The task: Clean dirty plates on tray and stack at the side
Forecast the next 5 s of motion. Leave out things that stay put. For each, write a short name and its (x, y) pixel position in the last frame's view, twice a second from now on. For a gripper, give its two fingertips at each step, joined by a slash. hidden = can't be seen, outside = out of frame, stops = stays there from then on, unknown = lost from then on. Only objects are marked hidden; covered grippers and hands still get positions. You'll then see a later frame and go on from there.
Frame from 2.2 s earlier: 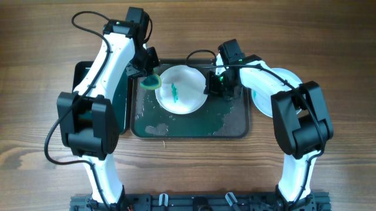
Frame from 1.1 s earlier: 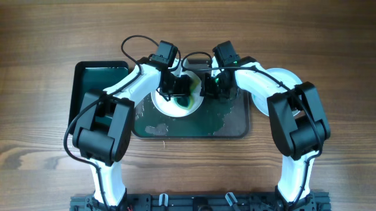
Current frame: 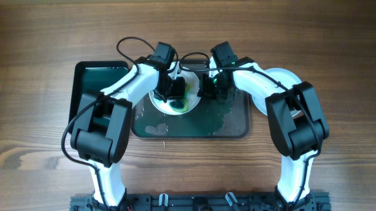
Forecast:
white plate: (175, 91) (174, 93) (175, 92) (175, 92) (174, 94) (193, 89) (205, 78) (213, 69) (215, 81) (245, 88) (279, 92)
green and yellow sponge: (180, 98) (166, 99) (176, 98) (163, 97) (151, 93) (144, 88) stops
robot's left gripper: (180, 97)/(180, 97) (159, 96)/(159, 96) (184, 93)/(184, 93) (152, 94)/(152, 94) (150, 87)/(150, 87) (140, 80)/(140, 80) (143, 80)/(143, 80) stops
robot's right gripper: (199, 96)/(199, 96) (198, 98)/(198, 98) (199, 96)/(199, 96) (197, 97)/(197, 98) (198, 98)/(198, 98) (223, 90)/(223, 90) (229, 76)/(230, 76) (231, 70)/(231, 70) (238, 84)/(238, 84) (306, 92)/(306, 92) (296, 101)/(310, 111)

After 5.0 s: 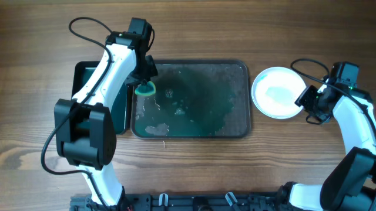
green and yellow sponge: (145, 88) (116, 94) (110, 96) (114, 98) stops
robot's left gripper: (143, 81)/(143, 81) (114, 81)/(114, 81) (107, 98)/(118, 97) (81, 73)/(114, 69) (82, 73)/(114, 69) (82, 73)/(115, 69) (82, 73)/(115, 69) (82, 73)/(115, 69) (70, 69)/(106, 65) (86, 95)/(121, 97) (98, 110)/(130, 112)
robot's right gripper: (298, 101)/(311, 111) (263, 79)/(285, 85) (263, 81)/(284, 86) (269, 80)/(299, 85) (289, 89)/(315, 101) (281, 91)/(320, 83) (260, 111)/(292, 103) stops

